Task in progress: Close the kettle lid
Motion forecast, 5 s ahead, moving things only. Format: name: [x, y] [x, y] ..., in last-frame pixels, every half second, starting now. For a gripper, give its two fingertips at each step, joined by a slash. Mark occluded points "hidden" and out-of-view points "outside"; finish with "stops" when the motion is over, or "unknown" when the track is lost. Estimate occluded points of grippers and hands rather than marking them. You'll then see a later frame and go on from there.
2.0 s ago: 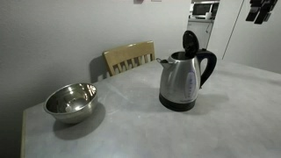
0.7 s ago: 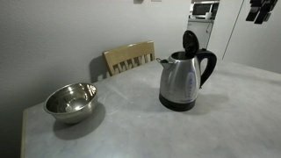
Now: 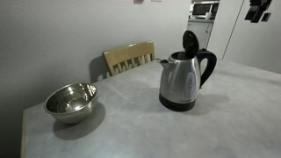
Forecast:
black kettle lid: [191, 43] [191, 43] [191, 43] [191, 43] [191, 43] [191, 43] [190, 43] [186, 48] [183, 54] stops
gripper: [254, 21]/[249, 19] [223, 29]/[221, 26] [193, 37]/[186, 29] [183, 35]/[175, 29] [188, 35]/[187, 35] [194, 43]/[194, 43] [197, 43]/[197, 43] [192, 45]/[192, 45] [184, 49]/[184, 49] [184, 51]/[184, 51] [184, 51]/[184, 51]

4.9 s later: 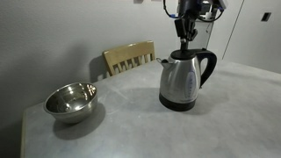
black kettle lid: [183, 54] [184, 54] [184, 54] [184, 54] [189, 56] stops
steel electric kettle: [184, 80] [184, 80] [184, 80] [185, 80] [188, 81] stops
gripper: [184, 51]/[184, 51] [185, 52]/[185, 52] [185, 51]/[185, 51] [188, 51]/[188, 51] [198, 52]/[198, 52] [197, 52]/[197, 52] [187, 53]/[187, 53] [184, 54]/[183, 54] [183, 54]/[183, 54] [184, 54]/[184, 54] [193, 44]/[190, 45]

